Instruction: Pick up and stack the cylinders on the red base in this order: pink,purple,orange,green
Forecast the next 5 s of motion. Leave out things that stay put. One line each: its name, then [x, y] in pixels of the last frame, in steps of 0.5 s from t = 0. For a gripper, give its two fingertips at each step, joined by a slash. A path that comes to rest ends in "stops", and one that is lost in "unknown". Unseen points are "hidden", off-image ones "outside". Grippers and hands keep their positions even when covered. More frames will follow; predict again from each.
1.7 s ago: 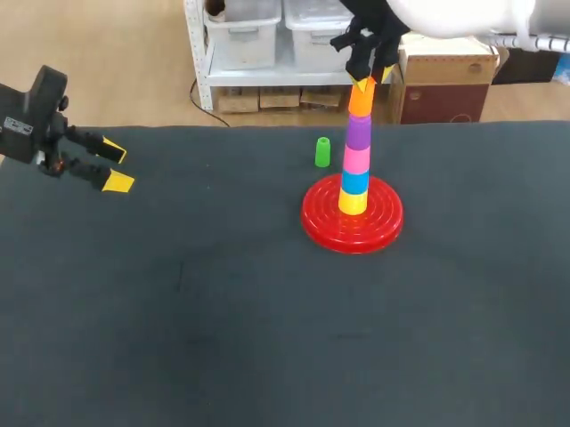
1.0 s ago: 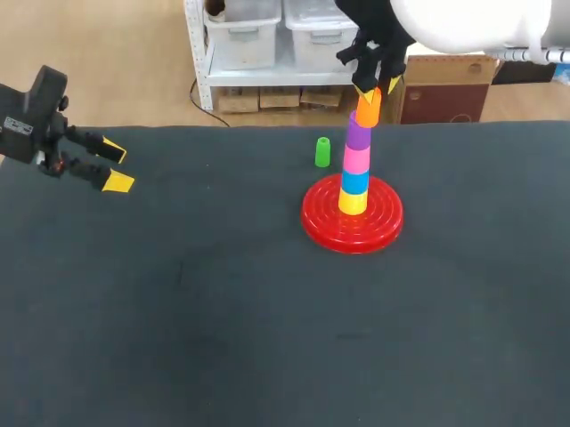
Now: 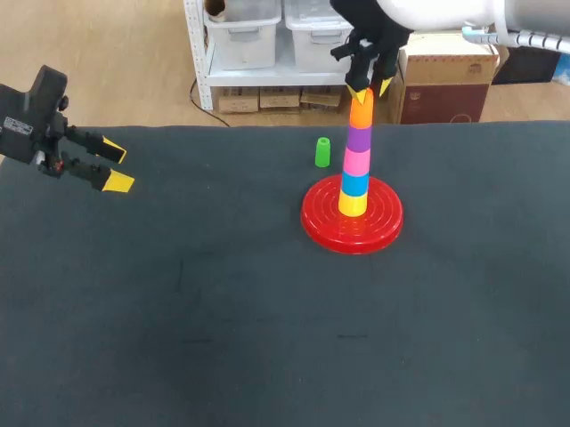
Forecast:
right gripper: [362, 104]/[379, 96] [343, 101]/[378, 82] [326, 98]/[376, 70] [318, 96]/[365, 71] [309, 95]/[355, 72] [308, 114]/[356, 95] [311, 135]/[357, 120] [308, 139]/[354, 127] [308, 142]/[354, 132] [305, 144]/[351, 135] [307, 143]/[352, 136]

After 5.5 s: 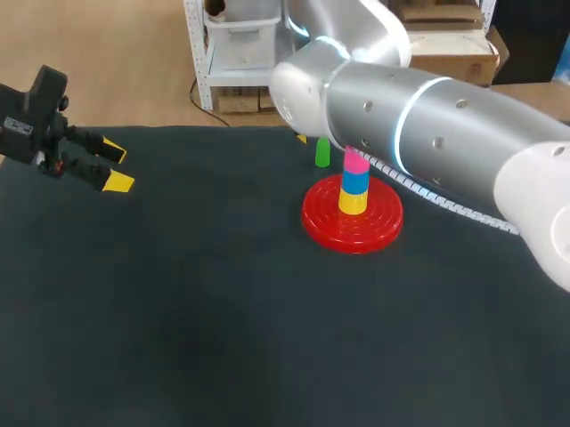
right gripper: [306, 144]/[351, 138] [305, 145]/[350, 140] [305, 146]/[349, 141] [306, 149]/[345, 144] [314, 149]/[333, 146] [312, 149]/[333, 147] [314, 149]/[332, 147] [314, 149]/[331, 146] [315, 148]/[331, 146] [316, 148]/[331, 145] [317, 138]/[333, 136]

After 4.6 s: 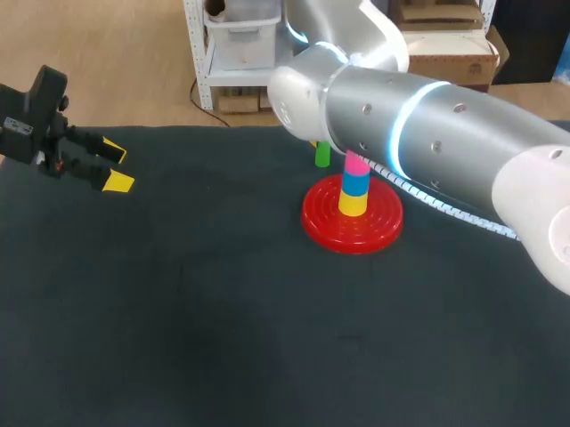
green cylinder: [322, 152] [324, 141] [325, 129] [335, 100] [356, 62] [389, 34] [380, 36] [379, 55] [376, 66] [372, 71] [368, 76]
right gripper: [316, 148]/[331, 145] [317, 136]/[333, 133] [318, 124]/[334, 121] [328, 93]/[344, 90] [348, 52]/[365, 47] [381, 23]/[398, 15] [373, 25]/[390, 15] [371, 44]/[388, 34] [370, 56]/[386, 45] [367, 62]/[382, 51] [364, 67]/[379, 58]

